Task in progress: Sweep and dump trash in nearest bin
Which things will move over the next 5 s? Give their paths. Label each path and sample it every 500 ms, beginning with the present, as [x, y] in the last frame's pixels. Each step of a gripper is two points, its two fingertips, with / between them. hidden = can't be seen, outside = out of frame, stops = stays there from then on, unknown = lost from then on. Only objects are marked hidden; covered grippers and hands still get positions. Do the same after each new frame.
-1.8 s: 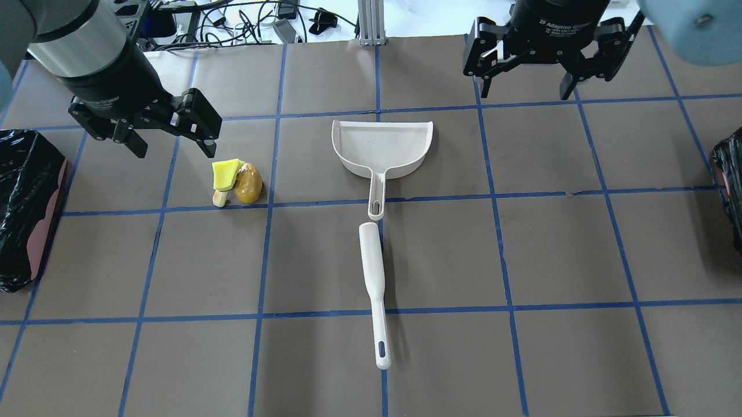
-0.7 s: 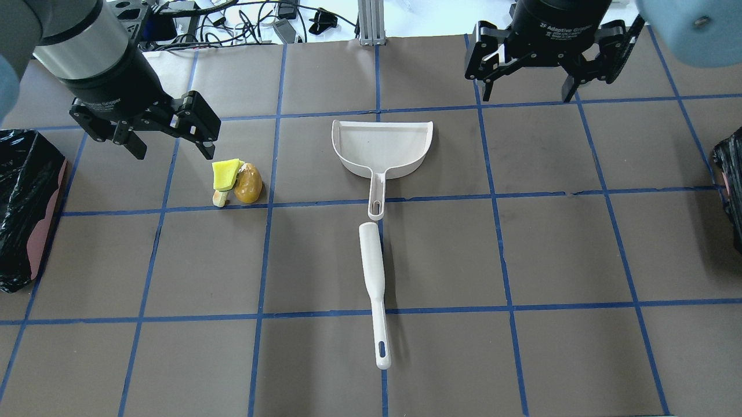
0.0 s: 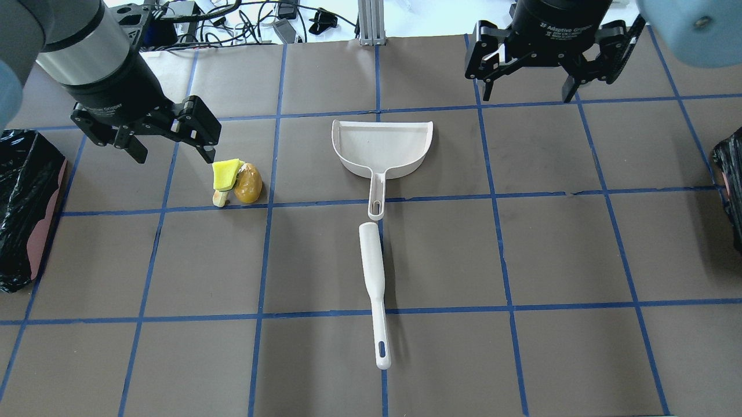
robot's left gripper: [148, 159]/[211, 159] [147, 159]/[210, 158] [147, 158]/[209, 158] [152, 143]/[212, 140] [183, 118]/[237, 114] [218, 105]/[269, 102] [282, 124]/[330, 123] [329, 153]/[375, 156] [349, 177]/[393, 181] [360, 193]/[398, 197] [367, 201]/[398, 204]
robot's right gripper: [489, 95]/[562, 97] [489, 96]/[562, 98] [489, 104]/[562, 106] [487, 105]/[559, 107] [457, 160]/[526, 160] [386, 267]/[445, 262] [362, 305]/[411, 301] [356, 319]/[403, 315] [361, 330]/[394, 327] [364, 334]/[396, 331] [369, 337]/[396, 335]

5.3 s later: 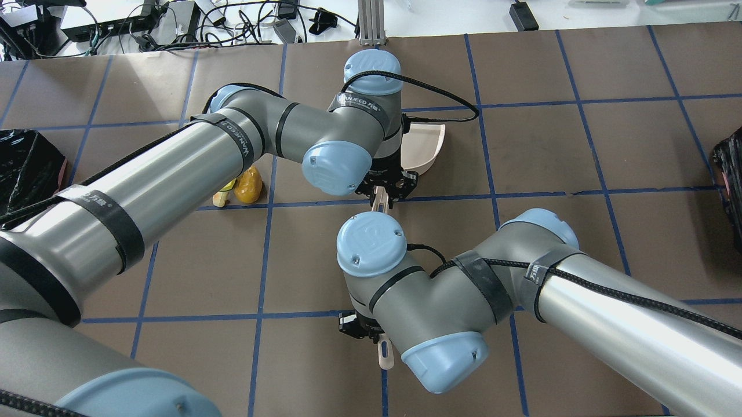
white dustpan: [393, 158] [391, 123] [318, 73] [217, 71] [127, 107] [105, 147] [118, 171] [133, 176] [143, 174] stops
white hand brush: [377, 294] [377, 294] [377, 294] [376, 288] [368, 279] [328, 275] [273, 255] [244, 241] [234, 234] [229, 229] [229, 230]
robot's left gripper: [374, 204]/[390, 205] [366, 174]/[382, 176] [283, 112]/[299, 115] [158, 104]/[172, 110] [37, 133]/[43, 144] [6, 151]/[5, 165] [40, 162]/[35, 175] [65, 156]/[59, 168] [73, 153]/[67, 165] stops
robot's right gripper: [377, 338]/[391, 337] [377, 338]/[391, 337] [376, 337]/[390, 336] [374, 332]/[387, 332] [358, 320]/[372, 322] [307, 317]/[320, 324] [240, 289]/[250, 298] [208, 266]/[217, 274] [199, 258]/[208, 266] stops

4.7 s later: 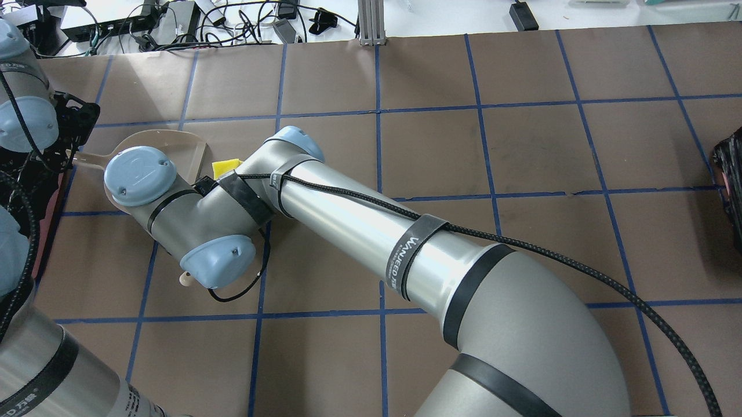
white dustpan: [148, 173] [148, 173] [148, 173] [148, 173] [148, 173] [149, 173] [157, 174] [136, 164] [99, 148] [22, 147] hidden
white hand brush: [230, 231] [229, 229] [216, 219] [200, 209] [183, 197] [180, 192] [217, 201] [282, 218] [358, 239] [375, 260] [376, 266]
yellow sponge piece: [226, 174] [226, 174] [215, 171] hidden [136, 175] [136, 175] [145, 174] [126, 166] [92, 153] hidden hidden
brown bread roll: hidden hidden hidden [210, 159] hidden hidden [170, 154] [148, 144] [111, 128] [16, 131] hidden
small beige scrap: hidden hidden hidden hidden [147, 188] [148, 188] [158, 186] [143, 177] [111, 164] [19, 165] hidden
robot's left gripper: [73, 154]/[67, 166] [73, 154]/[67, 166] [73, 154]/[67, 166] [73, 155]/[67, 166] [73, 155]/[68, 167] [74, 155]/[69, 167] [80, 157]/[75, 169] [85, 149]/[80, 162] [25, 150]/[21, 164] outside outside
robot's right gripper: [202, 259]/[211, 266] [201, 259]/[210, 267] [191, 250]/[200, 257] [178, 244]/[190, 248] [170, 241]/[183, 241] [177, 236]/[190, 235] [206, 246]/[220, 245] [289, 262]/[302, 262] [357, 283]/[370, 283] [372, 304]/[386, 304] [372, 308]/[386, 309]

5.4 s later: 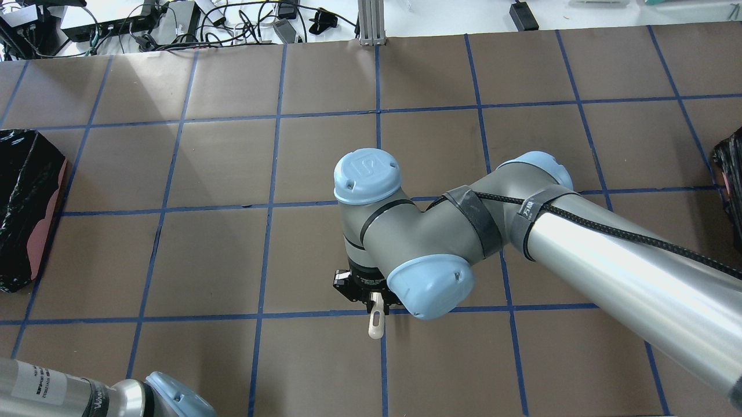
white dustpan: hidden hidden hidden hidden hidden [14, 115] [82, 64] [194, 51] [308, 70] [366, 122] [385, 147]
robot's left gripper: outside outside outside outside outside outside outside [122, 77]/[134, 89] [254, 115]/[269, 122] [325, 166]/[341, 169] [354, 190]/[369, 192]
robot's right gripper: [372, 309]/[386, 310] [371, 309]/[385, 310] [372, 310]/[385, 311] [368, 305]/[383, 306] [358, 301]/[389, 303] [347, 269]/[384, 270] [358, 207]/[413, 205] [464, 159]/[525, 154] [541, 122]/[611, 121] [545, 111]/[616, 113] [539, 111]/[609, 119]

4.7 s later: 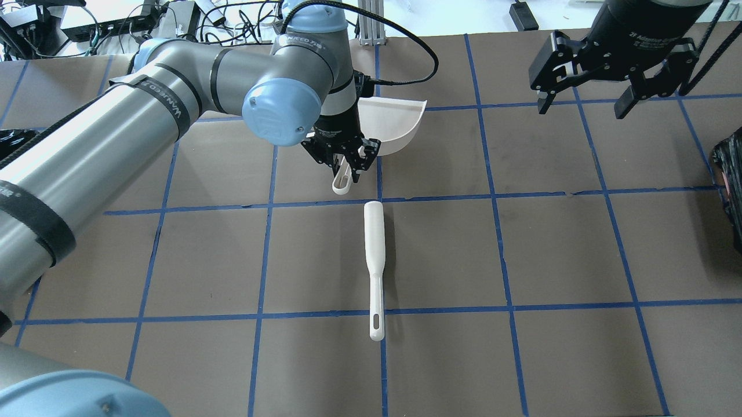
white dustpan: [374, 134] [389, 153] [388, 158] [386, 159] [385, 160] stops
robot's left gripper: [339, 177]/[355, 180] [359, 196]/[375, 198] [362, 202]/[377, 204] [362, 203]/[377, 205] [362, 205]/[378, 206] [363, 207]/[379, 208] [355, 200]/[392, 199] [312, 156]/[359, 152] [205, 107]/[257, 112] [143, 112]/[205, 113] [120, 116]/[182, 108]
robot's right gripper: [544, 109]/[615, 114] [524, 114]/[593, 122] [512, 115]/[577, 122] [514, 113]/[579, 119] [514, 114]/[580, 119] [513, 113]/[580, 119] [512, 113]/[579, 119] [513, 114]/[579, 120] [513, 111]/[580, 118] [516, 108]/[584, 113] [514, 113]/[581, 118]

